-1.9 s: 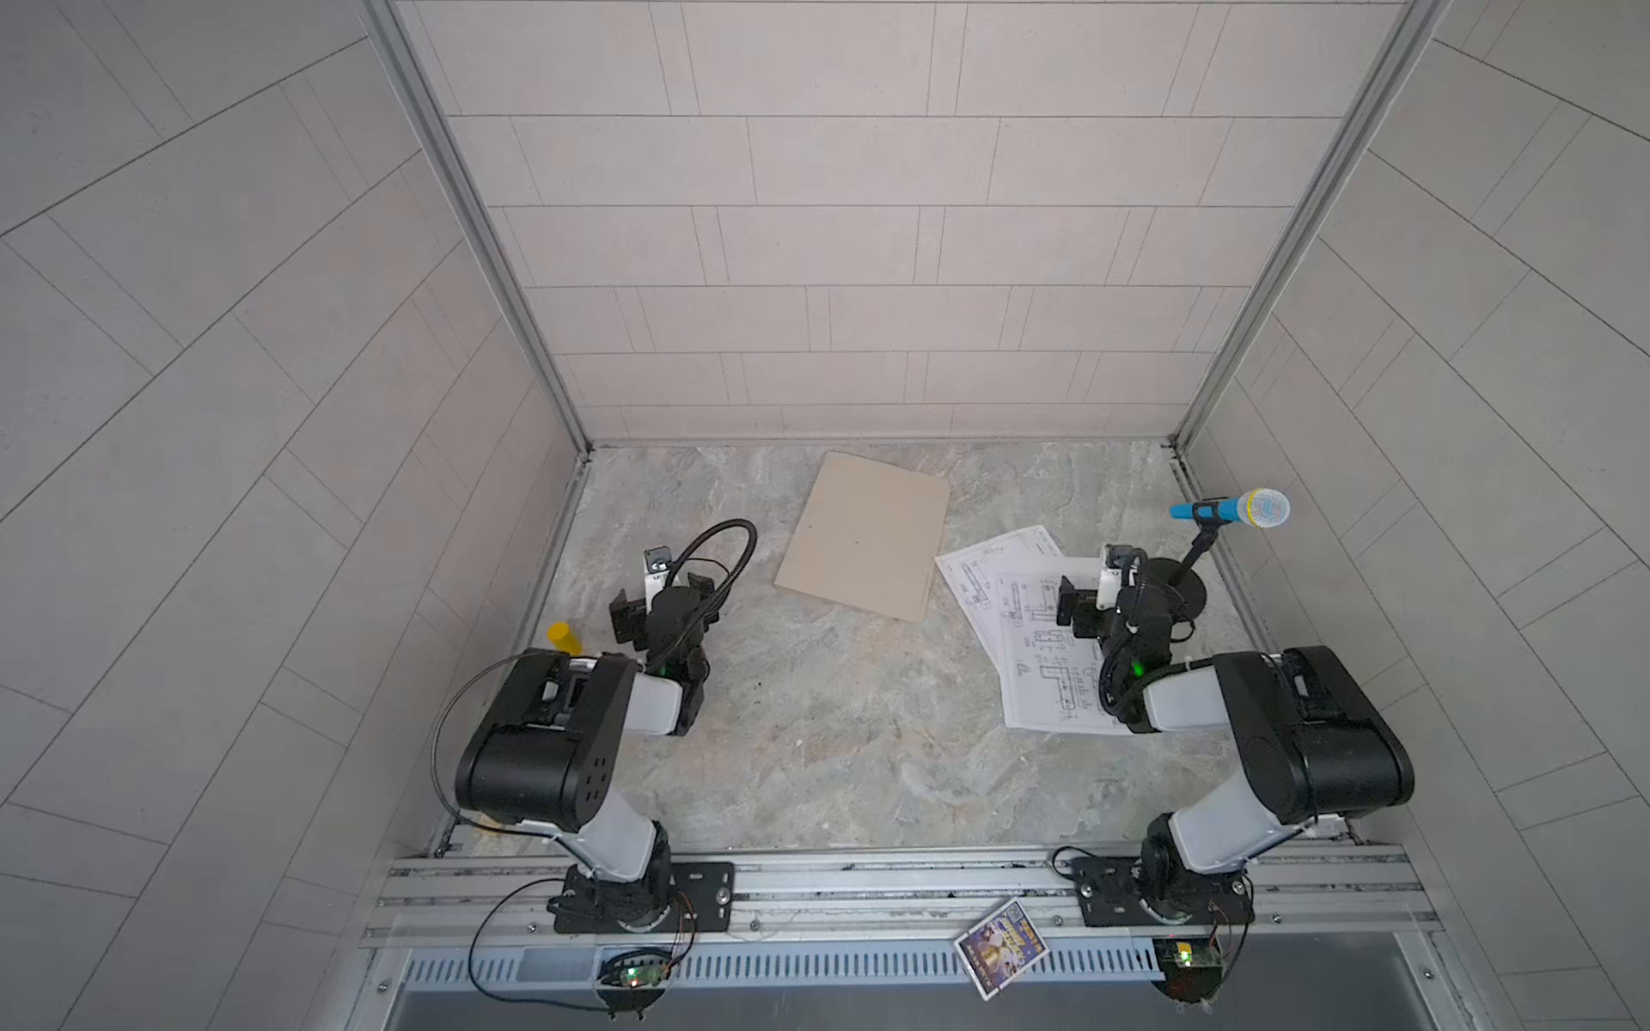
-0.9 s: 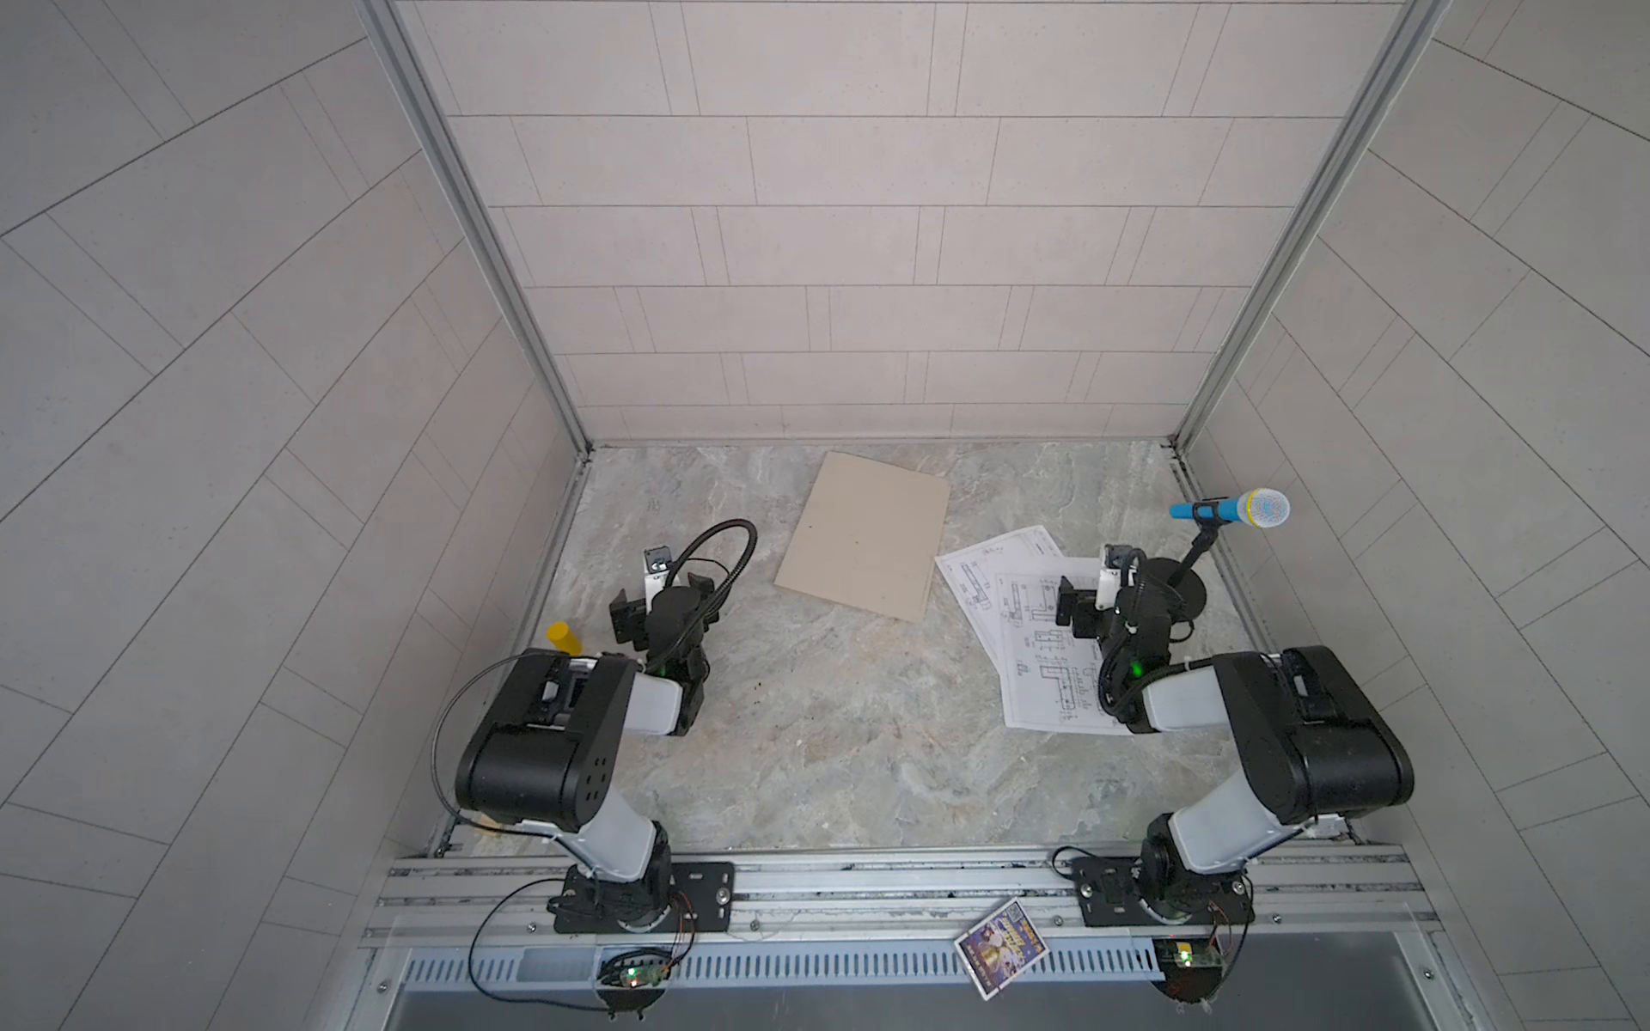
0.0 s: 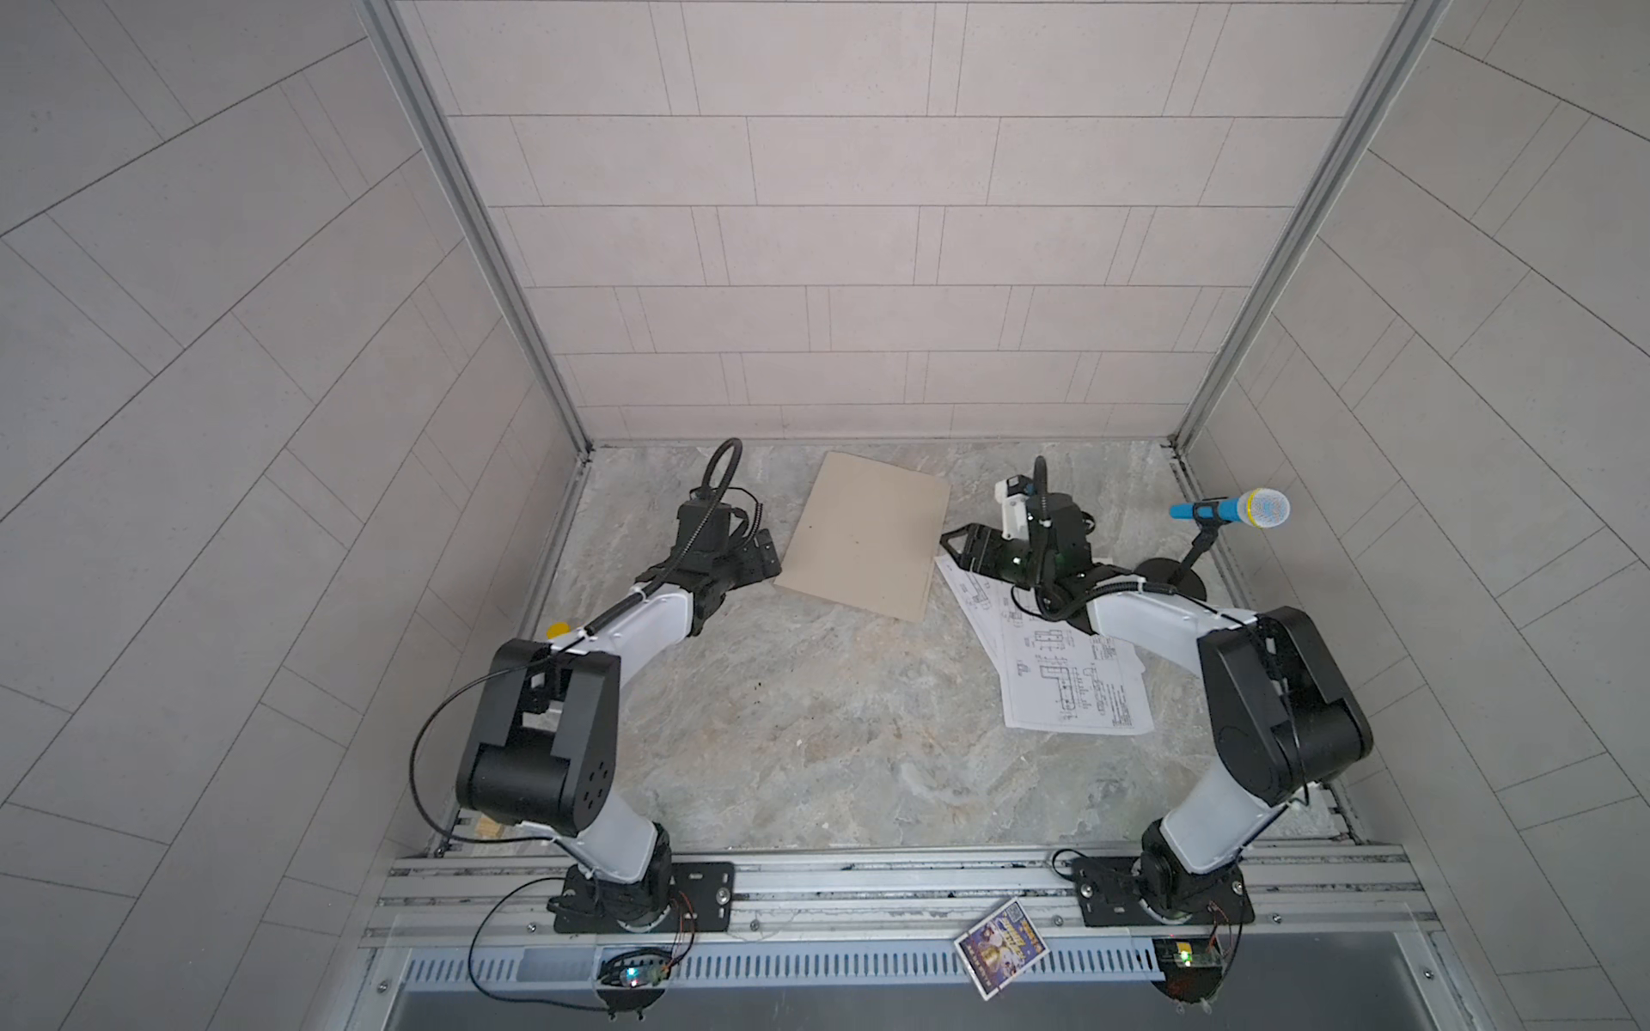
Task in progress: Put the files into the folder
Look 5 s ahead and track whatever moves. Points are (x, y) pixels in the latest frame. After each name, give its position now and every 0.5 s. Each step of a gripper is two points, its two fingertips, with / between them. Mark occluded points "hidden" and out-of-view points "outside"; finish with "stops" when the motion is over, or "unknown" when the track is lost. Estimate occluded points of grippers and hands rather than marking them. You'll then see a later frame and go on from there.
left gripper: (768, 534)/(776, 570) (779, 535)/(787, 570) (791, 536)/(798, 570) (800, 536)/(808, 570) (806, 536)/(814, 570) (807, 534)/(815, 568) (811, 529)/(817, 563) (807, 526)/(812, 559) (809, 531)/(815, 564) (806, 552)/(811, 585) (803, 568)/(809, 601)
right gripper: (944, 536)/(951, 557) (926, 546)/(930, 563) (909, 556)/(909, 569) (902, 566)/(899, 576) (898, 567)/(896, 575) stops

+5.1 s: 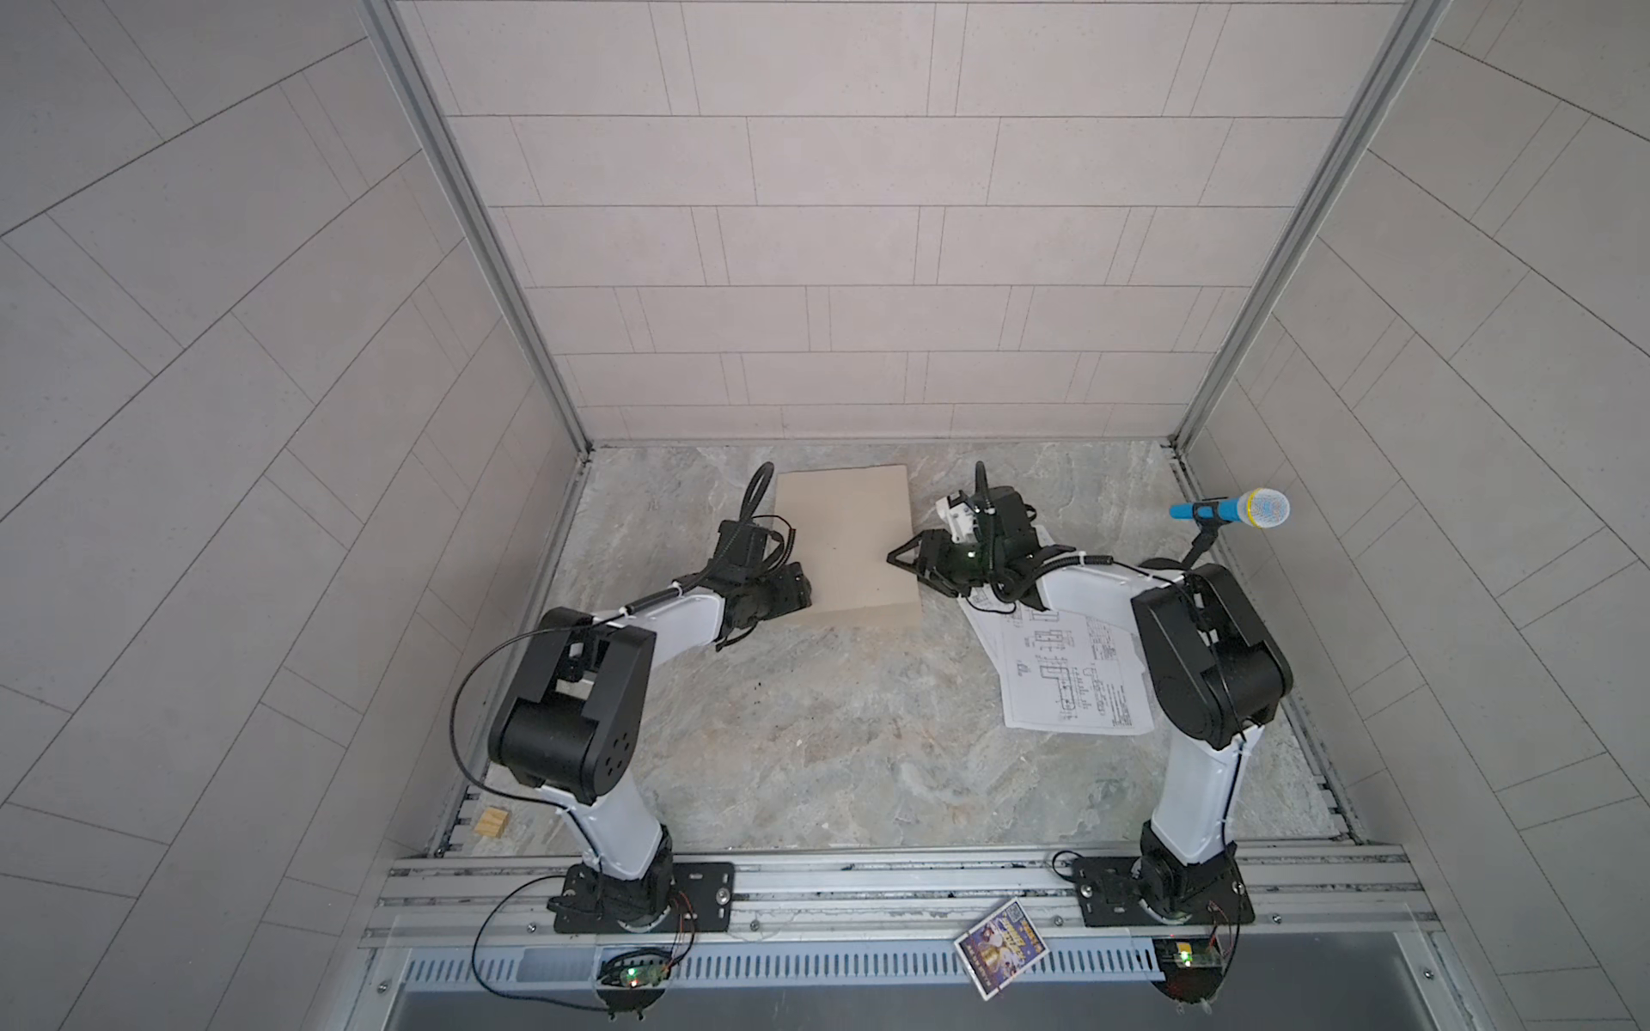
tan cardboard folder: (848, 546) (852, 550) (844, 561) (830, 574) (817, 588) (804, 601) (802, 615) stops
left gripper: (802, 570)/(809, 603) (810, 587)/(817, 617) (782, 583)/(793, 611) (736, 568)/(753, 597) (691, 554)/(712, 582) (655, 552)/(678, 583) (681, 546)/(700, 577) (764, 544)/(776, 575) (861, 566)/(870, 596) (947, 598)/(956, 627) (981, 628)/(994, 658)
right gripper: (887, 554)/(887, 562) (885, 558)/(885, 566) (844, 586)/(849, 597) (784, 627)/(797, 643) (724, 667)/(744, 688) (681, 680)/(718, 705) (748, 659)/(785, 684) (914, 619)/(931, 643) (1025, 608)/(1025, 633) (1088, 613)/(1077, 639) (1096, 623)/(1084, 647)

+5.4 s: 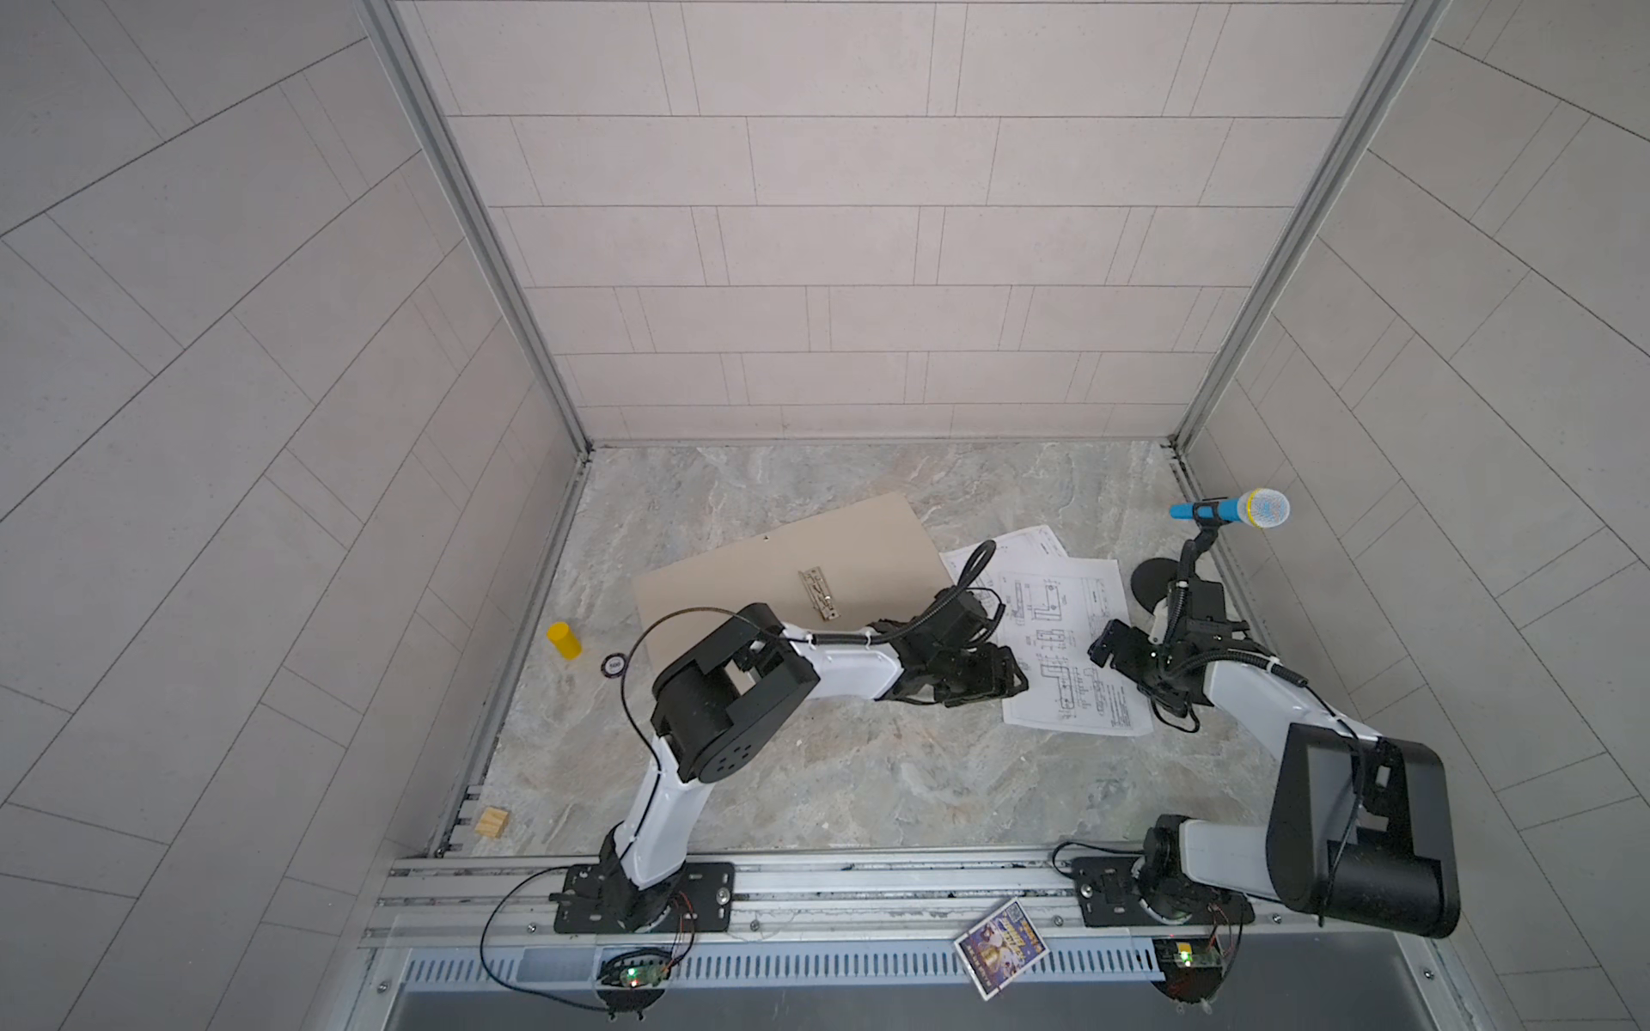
white sheet with technical drawings: (1067, 644) (1059, 639) (1055, 638) (1049, 634) (1042, 626) (1025, 616) (992, 599) (980, 598) (970, 598) (963, 598) (948, 600)
white sheet with technical drawings: (1023, 613) (1023, 613) (1023, 613) (1023, 613) (1022, 613) (1012, 614) (984, 616) (975, 618) stops
left gripper: (1011, 655)/(1026, 686) (1015, 658)/(1033, 688) (1009, 658)/(1027, 686) (1002, 654)/(1019, 679) (990, 653)/(1006, 675) (979, 636)/(992, 654) (967, 586)/(973, 597) (964, 592)/(970, 602) (959, 590)/(962, 601) (955, 604)/(957, 614) (943, 628)/(945, 638)
right gripper: (1103, 631)/(1090, 655) (1098, 629)/(1082, 650) (1094, 629)/(1079, 650) (1086, 631)/(1075, 650) (1073, 636)/(1067, 651) (1057, 632)/(1062, 651) (1033, 610)/(1062, 647) (1014, 601)/(1038, 642) (1006, 608)/(1032, 647) (992, 602)/(1020, 629) (986, 596)/(994, 606)

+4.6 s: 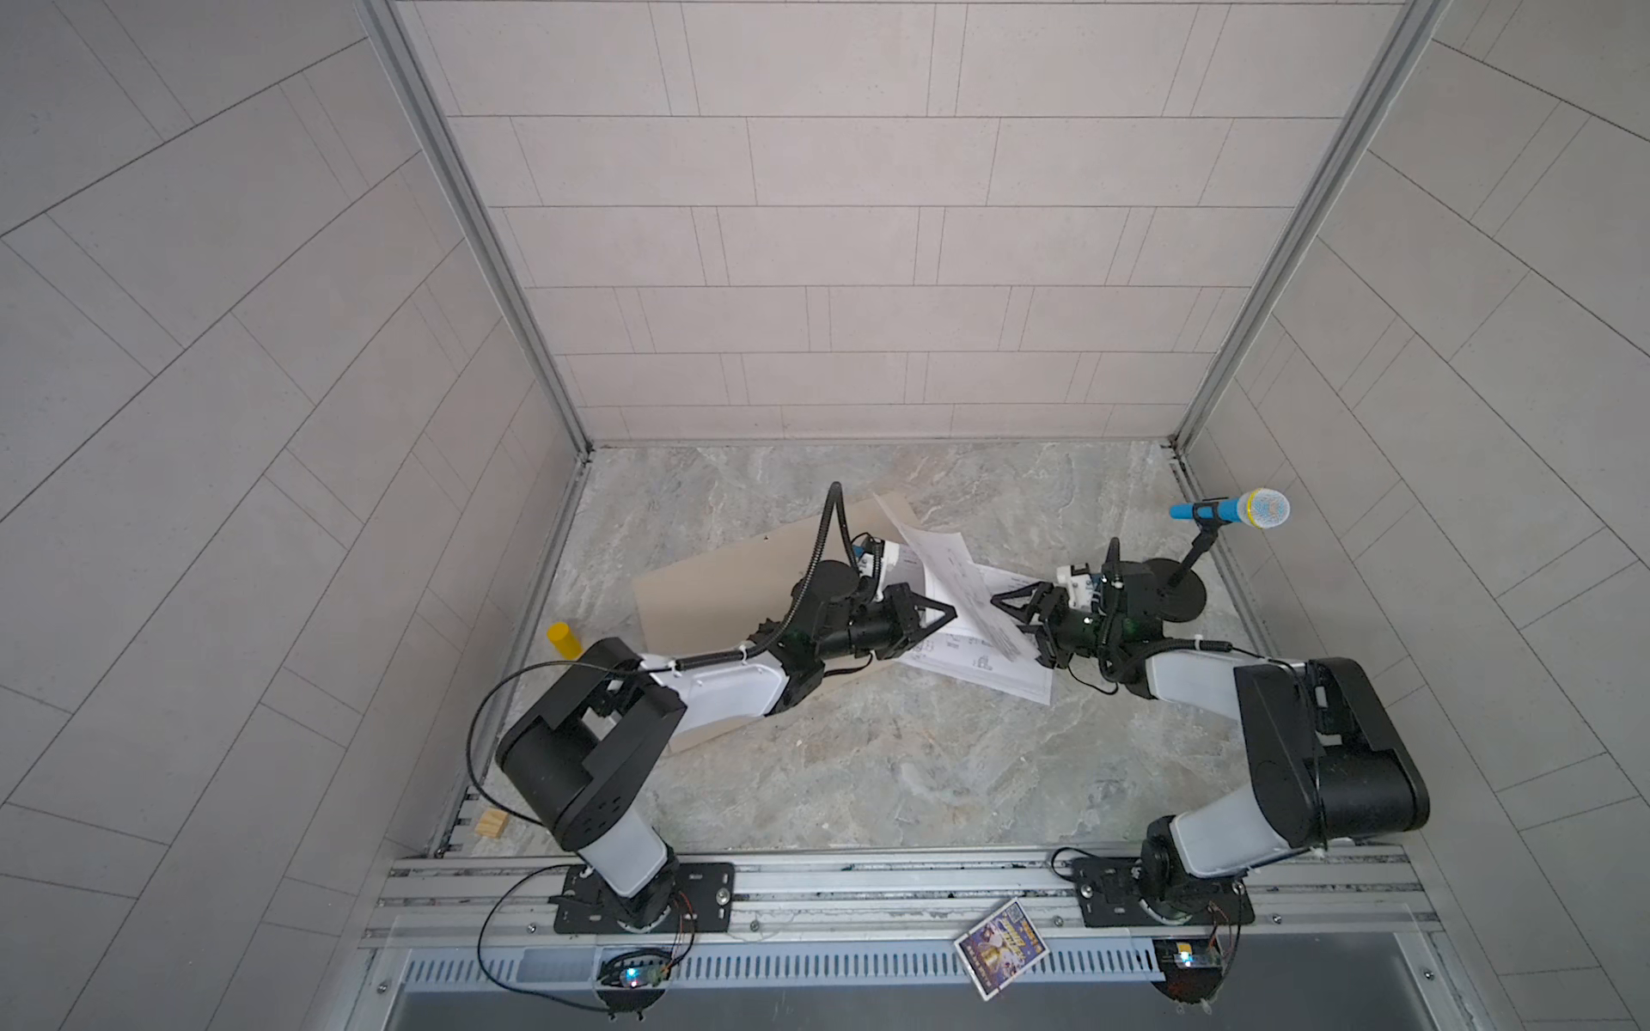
tan cardboard folder: (802, 619) (802, 619) (802, 619) (802, 619) (802, 619) (802, 619) (813, 619) (843, 621) (861, 626) stops
white sheet with technical drawings: (962, 598) (946, 601) (913, 597) (890, 579) (890, 564) (917, 552) (939, 550) (971, 544) (992, 541) (950, 518) (850, 470)
white sheet with technical drawings: (967, 621) (962, 619) (957, 616) (957, 616) (957, 616) (957, 616) (965, 624) (995, 658) (1016, 693) stops
left gripper: (954, 606)/(957, 616) (941, 631)/(944, 642) (895, 629)/(896, 648) (764, 603)/(773, 631) (720, 616)/(726, 636) (791, 554)/(796, 584) (828, 563)/(822, 588) (860, 570)/(853, 594) (863, 563)/(861, 589) (791, 550)/(802, 577) (709, 596)/(725, 621)
right gripper: (990, 601)/(1018, 626) (985, 595)/(990, 603) (964, 588)/(967, 593) (933, 557)/(936, 562) (938, 545)/(941, 550) (959, 539)/(961, 544) (973, 539)/(976, 544) (994, 532)/(996, 537) (995, 528)/(998, 533) (943, 493)/(946, 498) (842, 433)/(845, 438)

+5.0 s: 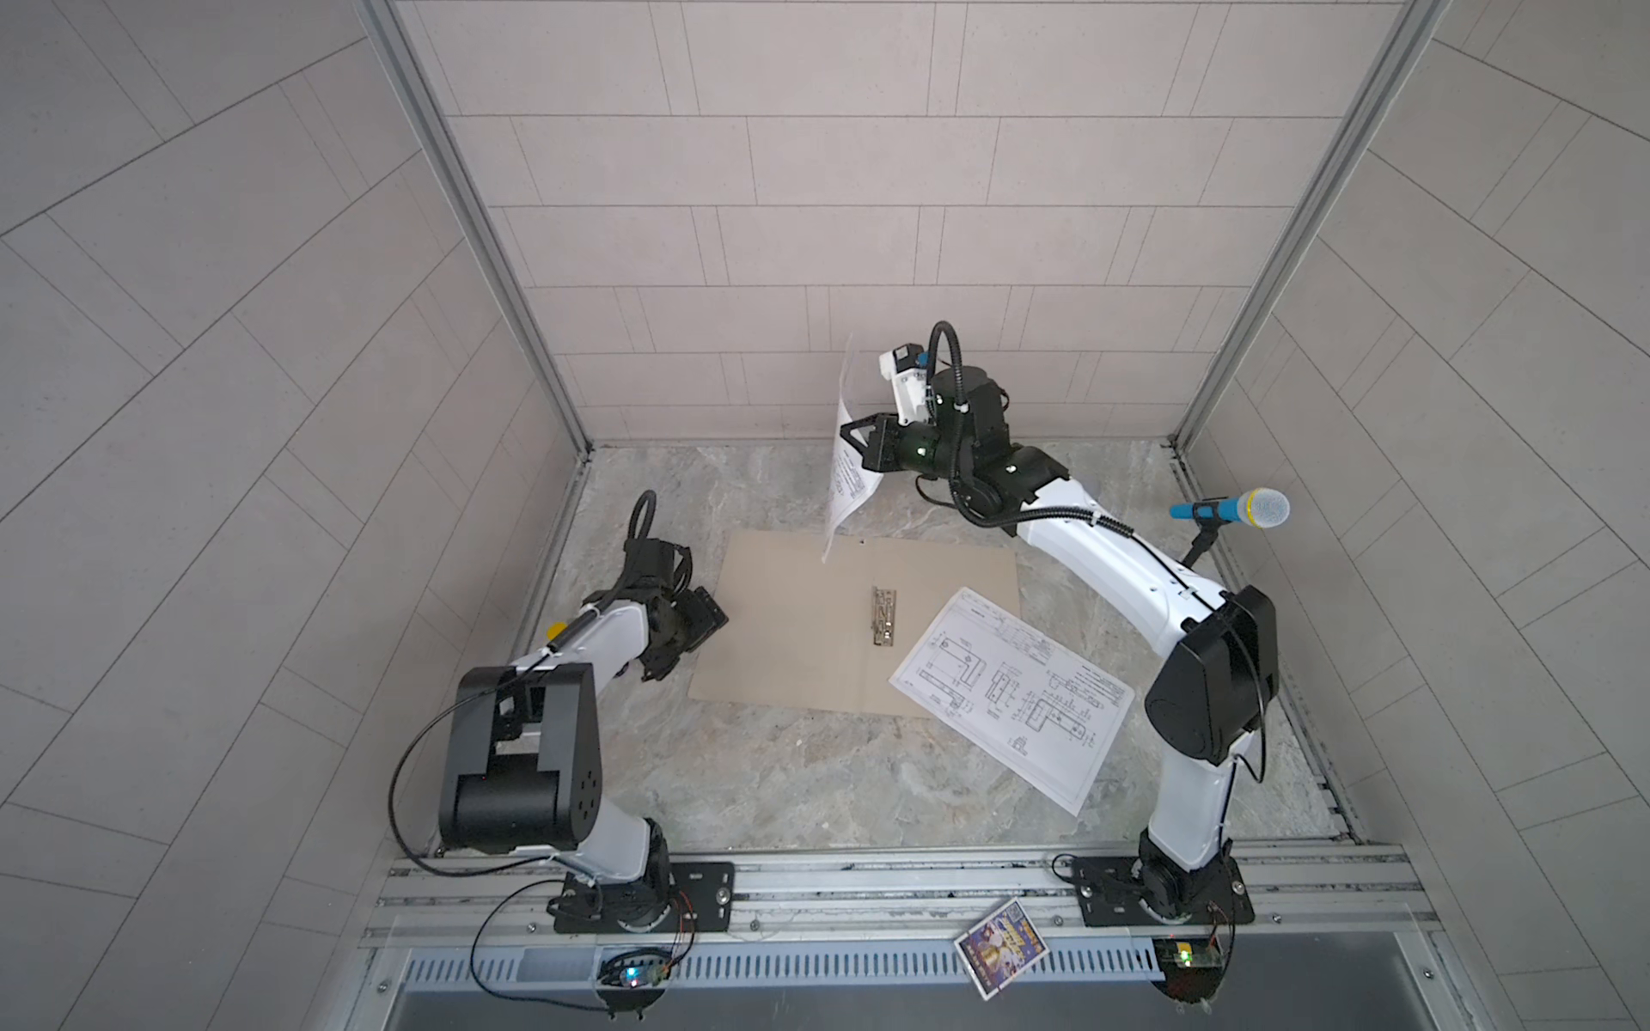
white sheet with technical drawings: (851, 467) (840, 524) (826, 528) (804, 528) (794, 528) (785, 528) (783, 530) (790, 544) (799, 555) stops
right gripper: (841, 428)/(843, 433) (864, 502)/(867, 507) (861, 519)/(864, 524) (839, 522)/(842, 527) (829, 523)/(832, 529) (819, 525)/(821, 530) (819, 527)/(821, 532) (831, 541)/(834, 546) (842, 556)/(844, 561) (845, 548)/(848, 553) (841, 561)/(843, 566)

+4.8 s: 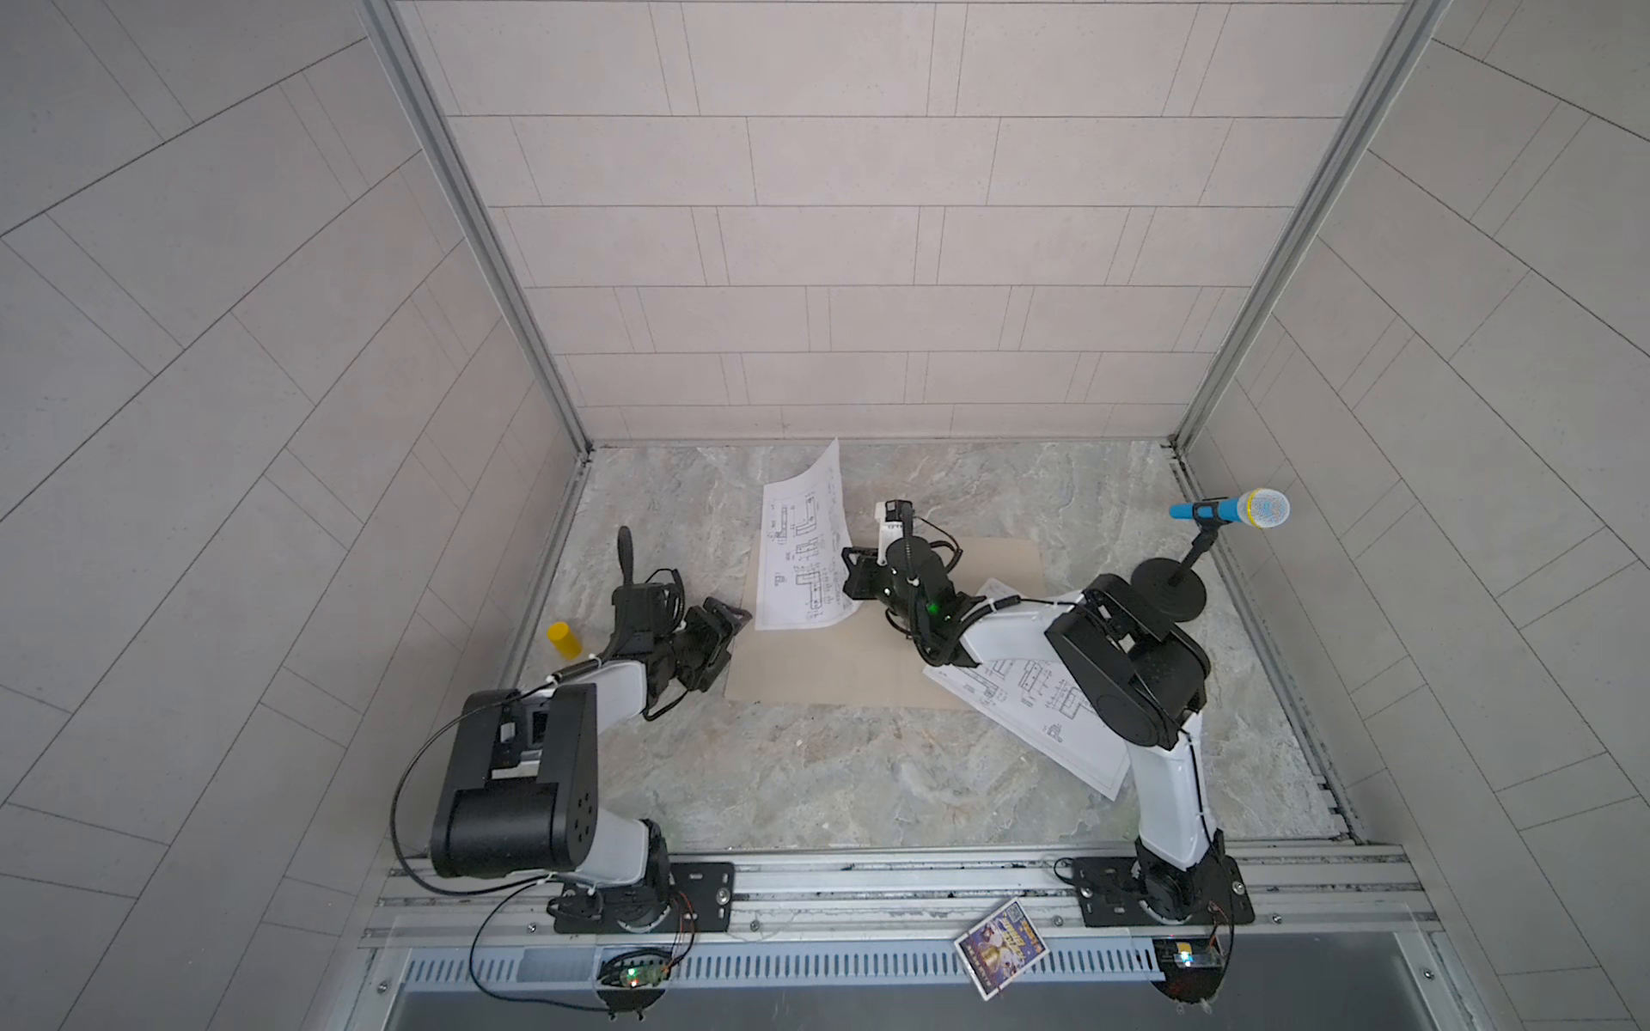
white sheet with technical drawings: (804, 544) (802, 570) (802, 577) (802, 582) (805, 586) (809, 588) (808, 588) (807, 588) (811, 592) stops
right gripper: (841, 552)/(843, 557) (841, 575)/(843, 580) (846, 584)/(848, 589) (848, 589)/(851, 594) (853, 592)/(856, 597) (856, 589)/(858, 595) (856, 581)/(858, 586) (854, 579)/(857, 584) (858, 593)/(860, 598) (856, 604)/(859, 610) (858, 610)/(861, 615)

